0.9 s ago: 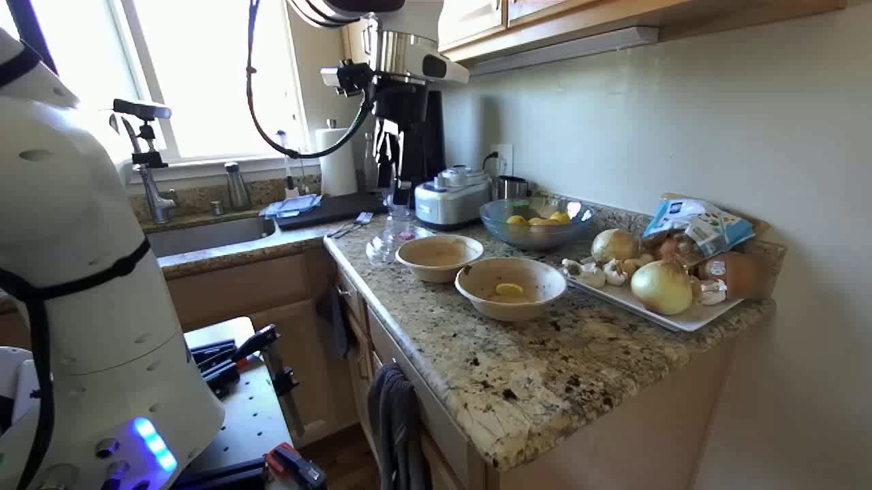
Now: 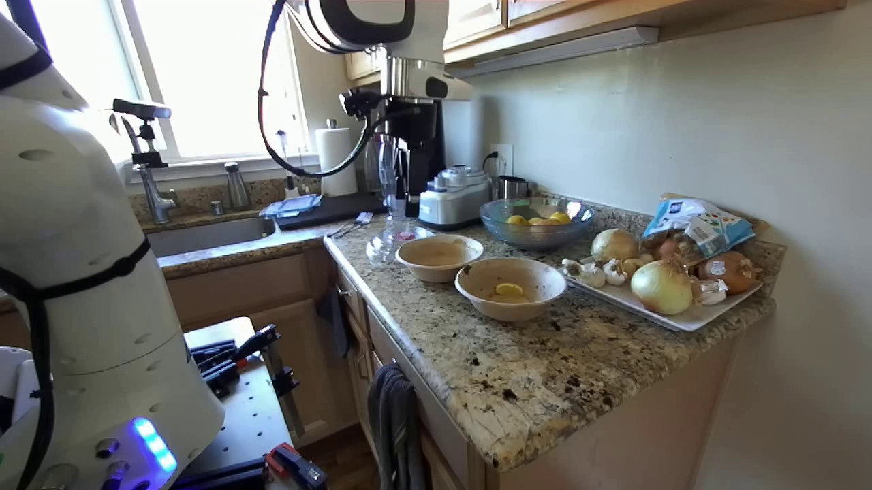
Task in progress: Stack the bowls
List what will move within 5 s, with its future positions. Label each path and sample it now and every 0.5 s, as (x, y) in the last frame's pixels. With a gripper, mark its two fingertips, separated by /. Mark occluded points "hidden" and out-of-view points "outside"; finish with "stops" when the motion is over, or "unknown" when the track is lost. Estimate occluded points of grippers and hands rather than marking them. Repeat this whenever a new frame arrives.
empty beige bowl: (439, 257) (439, 257) (439, 257) (439, 257) (439, 257) (439, 257) (438, 257) (437, 253) (437, 224) (446, 205) (451, 206)
black two-finger gripper: (411, 218)/(401, 201) (420, 241)/(413, 221) (420, 246)/(416, 225) (421, 253)/(417, 231) (422, 272)/(419, 249) (424, 285)/(423, 261) (428, 283)/(428, 266) (431, 270)/(431, 265) (432, 236)/(433, 232) (440, 218)/(440, 213) (444, 221)/(444, 216)

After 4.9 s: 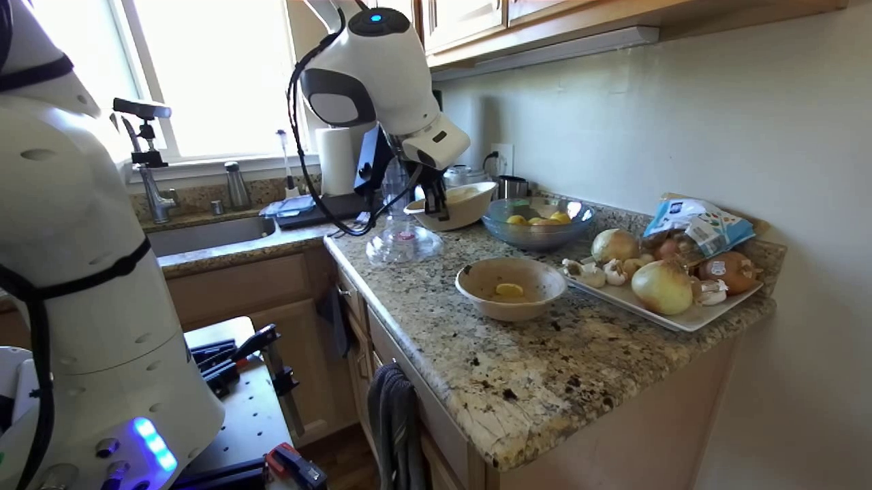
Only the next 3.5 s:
empty beige bowl: (451, 206) (450, 206) (465, 210) (495, 225) (511, 248) (517, 269) (517, 272) (516, 276)
black two-finger gripper: (444, 220)/(444, 215) (443, 222)/(443, 217) (455, 228)/(455, 222) (479, 244)/(479, 239) (494, 269)/(494, 264) (498, 292)/(499, 286) (497, 293)/(502, 276) (496, 290)/(505, 260)

